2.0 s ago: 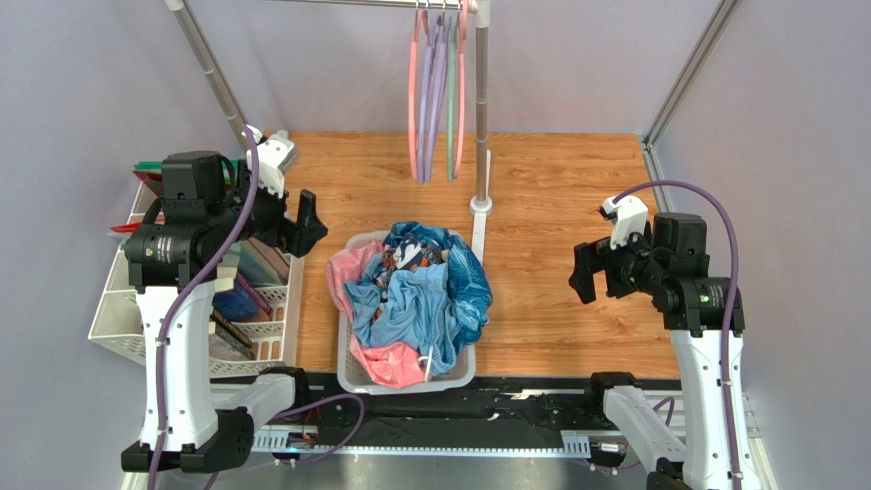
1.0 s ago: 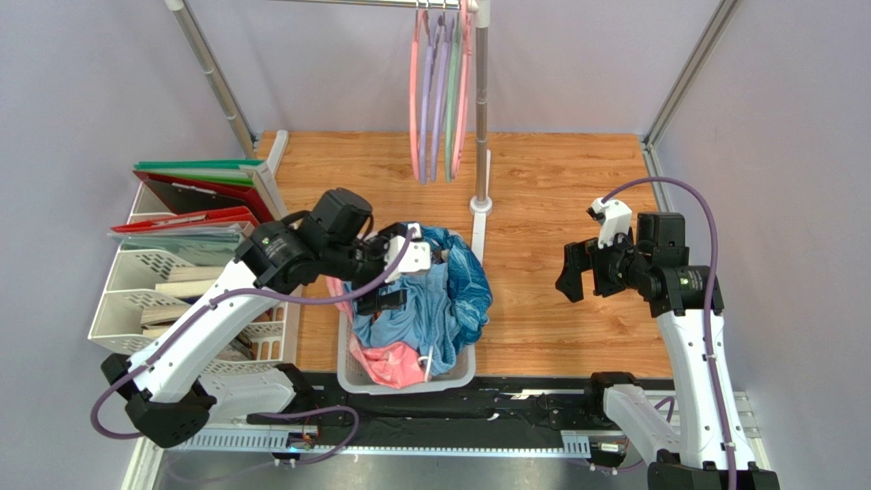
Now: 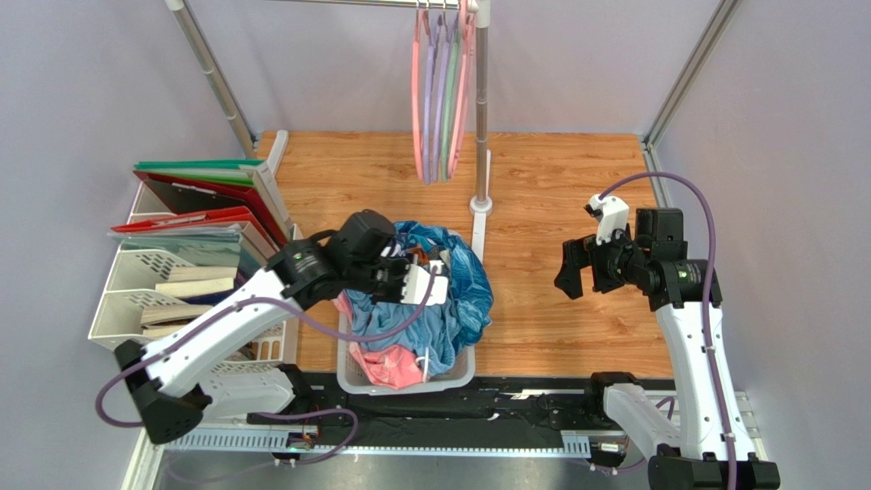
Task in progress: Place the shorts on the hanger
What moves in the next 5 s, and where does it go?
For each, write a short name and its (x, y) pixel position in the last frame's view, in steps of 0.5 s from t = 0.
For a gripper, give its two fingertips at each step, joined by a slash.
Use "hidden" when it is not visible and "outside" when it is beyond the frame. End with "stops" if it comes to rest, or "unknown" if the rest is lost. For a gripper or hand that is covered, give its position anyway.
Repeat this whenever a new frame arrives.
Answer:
light blue shorts: (406, 314) (397, 295) (382, 283) (382, 280) (374, 261) (374, 231) (405, 225) (406, 285) (412, 327) (410, 330) (405, 331)
navy and orange patterned garment: (410, 259) (388, 244) (373, 252) (373, 252) hidden hidden (313, 321) (317, 317) (321, 289) stops
robot's left gripper: (417, 289)/(417, 289) (378, 256)/(378, 256) (365, 236)/(365, 236) (361, 231)/(361, 231) (330, 210)/(330, 210) (266, 141)/(266, 141) (273, 99)/(273, 99) (326, 226)/(326, 226) (357, 317)/(357, 317) (354, 315)/(356, 330) (347, 264)/(361, 301)
robot's right gripper: (556, 282)/(592, 269) (545, 266)/(575, 249) (505, 298)/(519, 254) (438, 307)/(448, 266) (448, 255)/(449, 253) (481, 185)/(482, 182) (531, 125)/(533, 122) (485, 225)/(486, 223) (485, 304)/(486, 302) (477, 304)/(477, 302) (482, 312)/(482, 302)

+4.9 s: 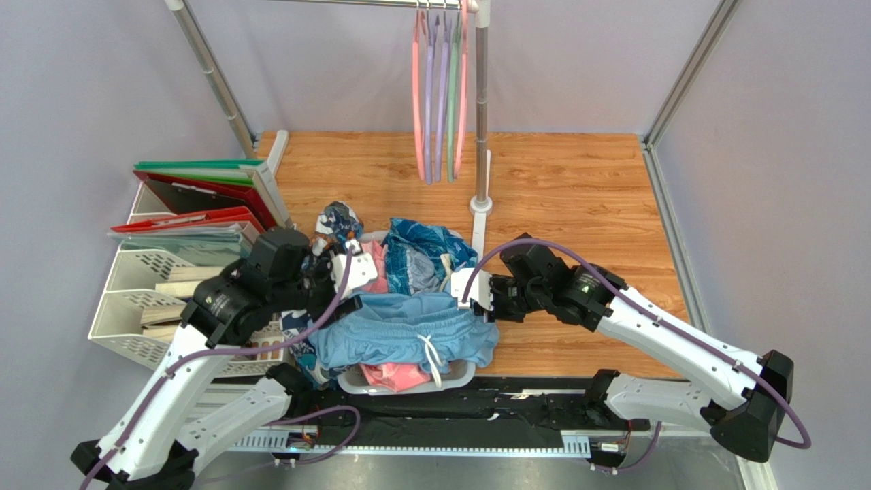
pink hanger: (416, 93) (417, 93) (417, 93) (418, 93) (419, 91) (393, 84) (373, 89) (349, 105) (335, 118) (329, 133) (376, 132)
robot's left gripper: (347, 279)/(357, 308) (359, 250)/(373, 288) (387, 100)/(412, 111) (408, 83)/(421, 80) (422, 81)/(426, 78) (404, 67)/(404, 67) (385, 75)/(385, 75) (365, 106)/(365, 106) (358, 131)/(358, 131) (354, 147)/(354, 147) (342, 203)/(363, 216)
robot's right gripper: (482, 311)/(482, 307) (486, 325)/(487, 286) (483, 262)/(504, 223) (487, 244)/(513, 209) (487, 243)/(513, 208) (488, 242)/(514, 208) (482, 227)/(510, 193) (454, 192)/(481, 165) (360, 195)/(383, 176) (345, 191)/(351, 187) (402, 199)/(403, 198)

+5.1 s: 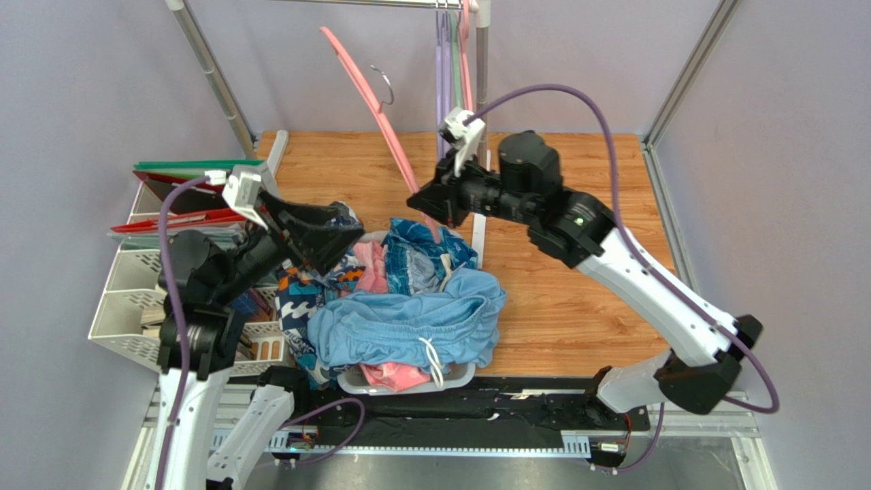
pink hanger: (385, 131) (399, 236) (418, 288) (416, 302) (445, 276) (449, 275) (493, 286) (513, 304) (522, 322) stops
robot's left gripper: (340, 208)/(363, 225) (301, 243)/(330, 299) (335, 243)/(343, 288) (365, 289)/(365, 289) (370, 286)/(370, 287) (371, 288)/(371, 288) (348, 295)/(355, 326) (354, 294)/(358, 319) (362, 305)/(360, 327) (364, 335)/(364, 338) (373, 308)/(357, 351)
robot's right gripper: (408, 201)/(410, 200) (482, 299)/(482, 297) (509, 333)/(509, 331) (508, 337)/(508, 334) (463, 302)/(468, 252) (416, 268)/(417, 255) (456, 282)/(456, 280) (489, 296)/(489, 294) (498, 320)/(498, 319) (499, 327)/(499, 325) (498, 328)/(498, 326)

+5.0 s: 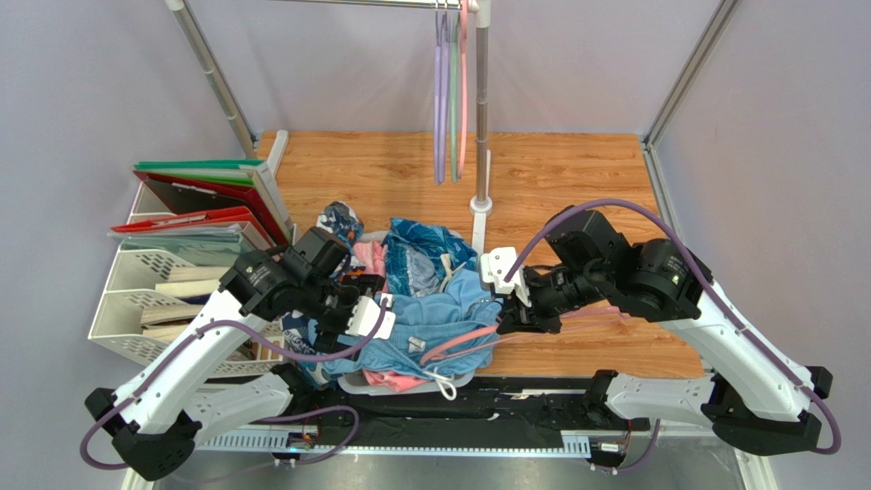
pink hanger: (523, 327) (524, 328) (524, 329) (525, 329) (516, 316) (498, 314) (475, 314) (455, 319) (444, 322) (442, 323) (429, 343)
robot's left gripper: (373, 307)/(358, 350) (374, 320)/(371, 327) (379, 319)/(368, 339) (371, 330)/(371, 330) (378, 337)/(378, 337) (377, 334)/(377, 334) (383, 327)/(383, 327) (391, 332)/(391, 332) (357, 308)/(357, 343) (380, 323)/(380, 330) (368, 337)/(368, 340)
robot's right gripper: (498, 329)/(498, 327) (501, 330)/(501, 329) (499, 330)/(498, 328) (500, 331)/(499, 329) (487, 303)/(487, 301) (465, 304)/(465, 303) (441, 301)/(441, 300) (420, 312)/(420, 311) (422, 309)/(422, 308) (421, 306)/(421, 304) (456, 283)/(469, 247)

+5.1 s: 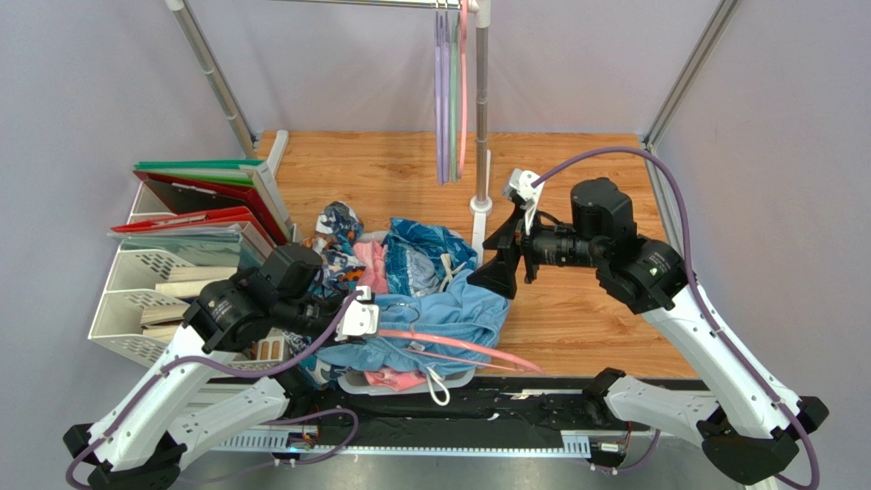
light blue shorts: (415, 328) (413, 328) (414, 328) (418, 321) (417, 320) (415, 319) (412, 318) (415, 318) (417, 316) (422, 312) (427, 302)
pink hanger: (427, 346) (432, 347) (429, 334) (428, 305) (418, 294) (415, 288) (413, 285) (418, 285) (421, 285) (426, 276) (431, 266)
robot's left gripper: (368, 337)/(367, 341) (370, 337)/(370, 341) (364, 331)/(364, 335) (345, 305)/(346, 308) (343, 301)/(344, 304) (361, 275)/(362, 279) (362, 283)/(362, 287) (366, 282)/(367, 286) (359, 273)/(364, 292) (381, 249)/(386, 268) (362, 245)/(369, 268)
robot's right gripper: (466, 279)/(481, 247) (483, 329)/(492, 303) (491, 317)/(491, 317) (518, 289)/(518, 289) (534, 280)/(534, 280) (516, 272)/(516, 272) (486, 271)/(498, 243) (427, 285)/(429, 263) (423, 279)/(423, 276) (430, 261)/(431, 257) (441, 260)/(442, 257)

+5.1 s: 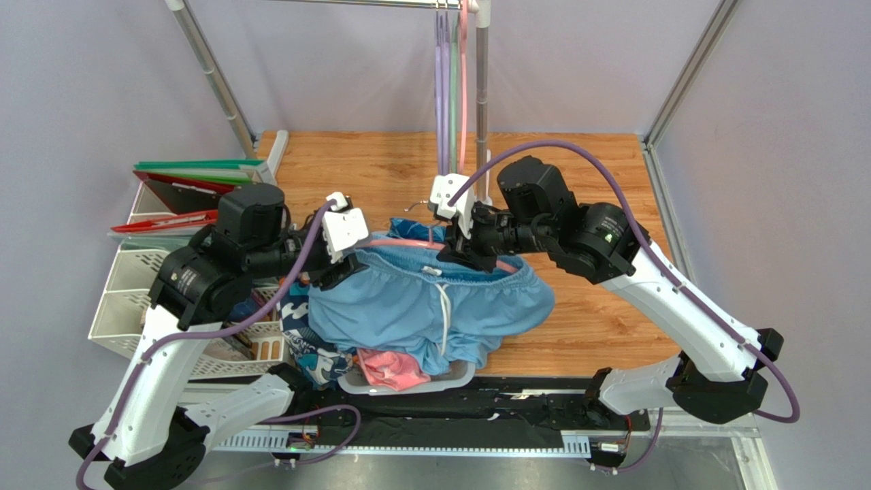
light blue shorts: (427, 301) (415, 273) (405, 250) (404, 241) (402, 236) (394, 228) (380, 201) (353, 150) (333, 141) (327, 142) (324, 146)
pink hanger: (431, 264) (413, 212) (393, 175) (374, 168) (371, 164) (358, 149) (332, 100) (299, 34) (269, 28) (256, 38) (252, 48)
robot's left gripper: (360, 238)/(369, 265) (343, 184)/(364, 214) (384, 219)/(402, 236) (397, 205)/(414, 216) (405, 203)/(406, 203) (388, 192)/(388, 192) (369, 127)/(369, 127) (349, 43)/(349, 43) (318, 28)/(318, 28) (304, 34)/(304, 34) (301, 42)/(301, 42)
robot's right gripper: (440, 254)/(441, 250) (417, 176)/(420, 174) (383, 176)/(387, 175) (377, 165)/(380, 164) (375, 165)/(378, 164) (351, 147)/(386, 143) (416, 91)/(464, 86) (431, 107)/(481, 99) (448, 114)/(496, 105) (447, 123)/(495, 114) (449, 126)/(495, 117)

